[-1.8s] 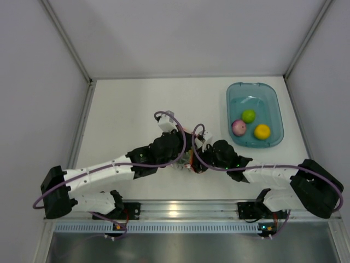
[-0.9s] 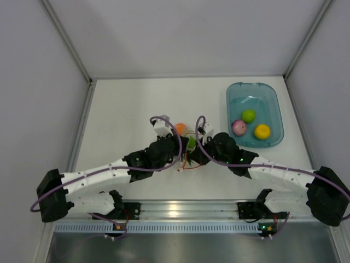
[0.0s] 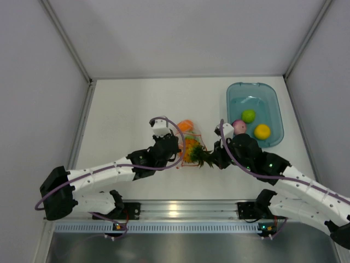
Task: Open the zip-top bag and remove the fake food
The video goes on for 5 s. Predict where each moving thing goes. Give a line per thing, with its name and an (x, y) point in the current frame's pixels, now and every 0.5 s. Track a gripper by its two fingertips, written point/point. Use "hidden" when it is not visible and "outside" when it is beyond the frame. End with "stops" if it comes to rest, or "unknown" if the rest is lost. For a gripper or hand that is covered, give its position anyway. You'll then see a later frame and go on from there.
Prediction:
clear zip-top bag with orange zipper: (189, 142) (184, 138) (182, 136) (183, 139) (184, 138) (183, 138) (184, 140) (185, 142) (185, 142) (184, 141) (182, 139)
toy pineapple: (196, 152) (198, 145) (200, 134) (185, 128) (198, 110) (242, 90) (253, 91) (256, 99) (257, 99) (256, 100) (255, 104)
striped green toy watermelon: (190, 141) (184, 139) (179, 137) (177, 141) (176, 143) (175, 143) (175, 143) (174, 144) (174, 144) (174, 144) (171, 144)
robot's left gripper: (176, 138)/(176, 138) (167, 135)/(167, 135) (165, 134)/(165, 134) (169, 136)/(169, 136) (167, 137)/(167, 137) (166, 136)/(166, 136) (167, 137)/(167, 137) (169, 138)/(169, 138) (169, 137)/(169, 137) (170, 132)/(170, 132) (173, 129)/(173, 129)
robot's right gripper: (208, 157)/(209, 157) (215, 150)/(215, 150) (220, 135)/(220, 135) (197, 133)/(197, 133) (213, 118)/(213, 118) (248, 95)/(249, 95) (263, 92)/(264, 92) (263, 92)/(263, 92) (260, 85)/(280, 89) (240, 84)/(256, 87) (199, 128)/(209, 125)

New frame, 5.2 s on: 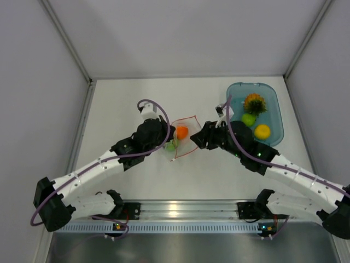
clear zip-top bag with orange zipper: (182, 139) (184, 143) (184, 144) (184, 144) (186, 146) (186, 147) (185, 147) (185, 148) (185, 147) (186, 146) (189, 145)
toy pineapple: (255, 105) (259, 110) (261, 111) stops
striped green toy watermelon: (171, 144) (171, 149) (172, 153) (170, 155) (174, 155) (177, 153) (176, 153) (175, 153) (176, 152) (181, 149) (187, 145)
toy orange: (181, 132) (179, 136) (178, 140) hidden (181, 139) (182, 138) (182, 138) (181, 139) (181, 139) (183, 139) (185, 139)
robot's left gripper: (174, 128)/(174, 128) (180, 132)/(180, 132) (180, 132)/(180, 132) (178, 130)/(178, 130) (176, 134)/(176, 134) (174, 138)/(174, 138) (174, 138)/(174, 138) (175, 139)/(175, 139) (174, 138)/(174, 138) (173, 137)/(173, 137) (172, 137)/(172, 137)
robot's right gripper: (191, 136)/(198, 135) (185, 135)/(189, 135) (177, 138)/(180, 139) (176, 146)/(180, 146) (190, 144)/(196, 143) (179, 153)/(186, 150) (179, 155)/(183, 153) (180, 155)/(181, 154) (181, 154)/(181, 154) (185, 148)/(185, 148) (192, 145)/(192, 145)

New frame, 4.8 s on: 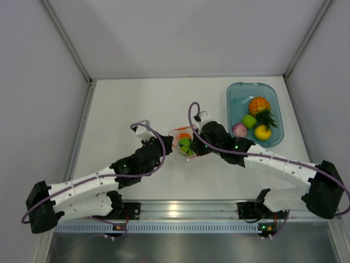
striped green toy watermelon: (186, 146) (188, 144) (188, 143) (197, 136) (230, 109) (241, 106) (240, 109) stops
toy orange: (184, 140) (186, 138) (185, 138) (182, 136) (181, 136) (172, 138) (177, 138) (179, 139) (182, 139) (183, 139) (185, 141)
robot's left gripper: (171, 137)/(171, 137) (179, 136)/(179, 136) (179, 134)/(179, 134) (171, 133)/(171, 133) (169, 134)/(169, 134) (169, 132)/(169, 132) (174, 129)/(174, 129) (179, 126)/(179, 126) (182, 127)/(182, 127) stops
robot's right gripper: (191, 146)/(191, 146) (191, 143)/(191, 143) (191, 141)/(191, 140) (204, 135)/(204, 135) (236, 108)/(236, 108) (246, 102)/(247, 102) (238, 104)/(244, 105) (232, 98)/(240, 99) (194, 134)/(198, 133) (187, 137)/(191, 137) (188, 139)/(191, 139)

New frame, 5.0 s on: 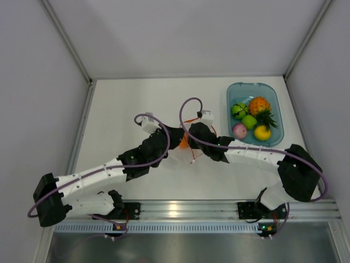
clear zip-top bag with orange zipper: (191, 142) (197, 138) (194, 143) (193, 146) (192, 145) (192, 146) (194, 147) (197, 145) (195, 146) (183, 143) (165, 134)
toy orange: (185, 141) (193, 141) (194, 148) (194, 150) (191, 148) (192, 148) (195, 148) (197, 148) (193, 142) (208, 126) (237, 129)
robot's left gripper: (184, 129)/(184, 129) (178, 131)/(178, 131) (174, 137)/(174, 137) (173, 138)/(173, 138) (174, 139)/(174, 139) (174, 139)/(174, 139) (174, 140)/(174, 140) (181, 134)/(181, 134) (178, 137)/(178, 137) (165, 135)/(165, 135) (150, 121)/(150, 121)
robot's right gripper: (188, 139)/(192, 139) (205, 131)/(209, 131) (198, 143)/(203, 140) (189, 146)/(199, 142) (186, 146)/(200, 142) (185, 147)/(200, 143) (189, 149)/(204, 144) (188, 148)/(202, 142) (186, 140)/(200, 132) (208, 116)/(224, 111) (244, 120)/(260, 123)

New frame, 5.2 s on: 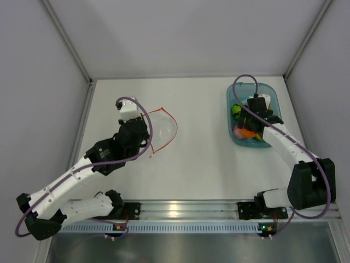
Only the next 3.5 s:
clear zip-top bag with orange zipper: (158, 130) (143, 124) (135, 118) (137, 120) stops
robot's left gripper: (143, 122)/(143, 122) (133, 115)/(133, 115) (125, 101)/(125, 101) (142, 106)/(153, 105) (117, 108)/(139, 102) (103, 134)/(124, 130) (100, 143)/(121, 139) (100, 143)/(121, 139)
robot's right gripper: (243, 125)/(260, 128) (244, 125)/(264, 129) (238, 121)/(257, 124) (238, 125)/(258, 128) (251, 118)/(274, 120) (252, 126)/(276, 126) (257, 133)/(282, 132) (254, 134)/(278, 134)

